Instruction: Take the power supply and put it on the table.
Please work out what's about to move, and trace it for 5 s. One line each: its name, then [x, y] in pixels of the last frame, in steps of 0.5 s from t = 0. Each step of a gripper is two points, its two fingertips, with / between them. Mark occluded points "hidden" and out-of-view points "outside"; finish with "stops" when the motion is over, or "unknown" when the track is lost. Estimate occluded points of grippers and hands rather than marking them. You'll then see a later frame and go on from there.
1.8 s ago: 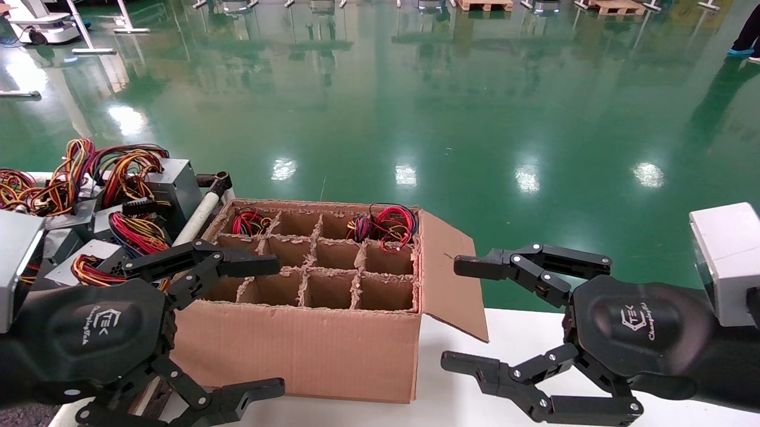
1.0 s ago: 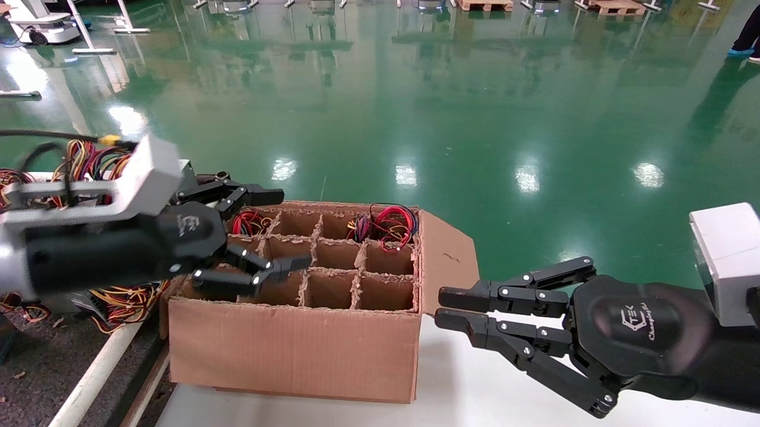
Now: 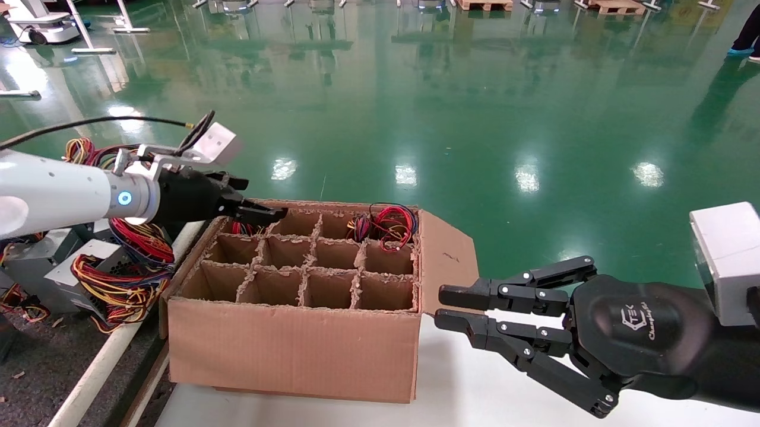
grey power supply with coloured cables: [251, 251] [251, 251] [251, 251] [251, 251] [251, 251] [251, 251] [251, 244] [249, 223] [220, 172] [173, 104] [65, 121]
robot's left gripper: [287, 208]/[257, 185] [272, 217]/[239, 202] [267, 212]/[233, 200] [273, 212]/[242, 201] [272, 219]/[253, 212] [264, 223]/[258, 221] [259, 205]/[256, 204] [253, 163]/[250, 162] [242, 94]/[239, 93] outside outside
robot's right gripper: [490, 299]/[490, 289] [492, 314]/[493, 276] [503, 338]/[503, 259] [511, 349]/[510, 253] stops

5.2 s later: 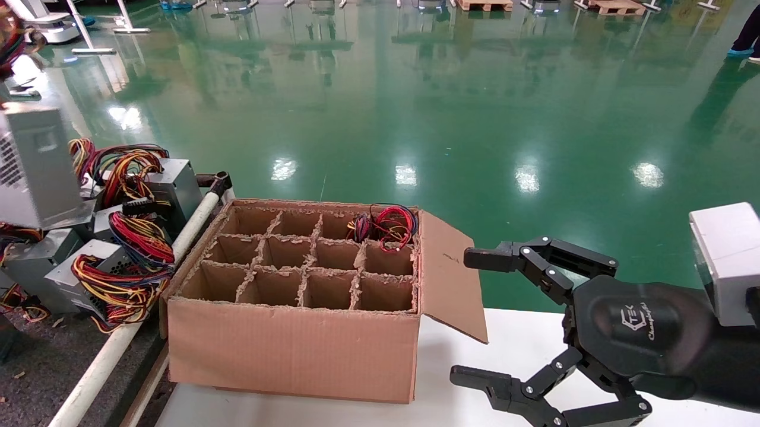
grey power supply with coloured cables: [26, 145] [5, 219] [1, 235] [8, 261] [21, 295] [32, 324] [30, 329] [29, 335] stops
robot's left gripper: outside outside outside outside outside outside [2, 228]/outside [2, 228]/outside [2, 222]/outside [45, 136]/[5, 106] [140, 32]/[91, 12]

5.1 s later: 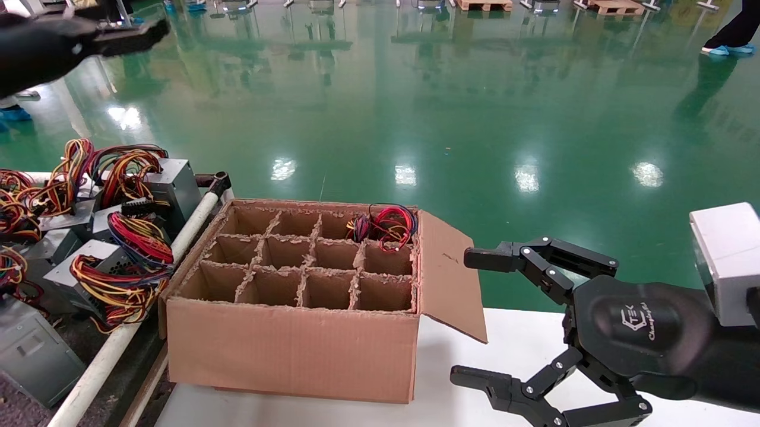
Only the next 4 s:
robot's left gripper: [156, 21]/[106, 2] [211, 5]/outside [223, 32]/[180, 6] [247, 98]/[211, 59] [276, 229]/[255, 163] [285, 410]/[286, 295] [285, 406]/[285, 292] [286, 394]/[284, 284] [286, 390]/[284, 282]

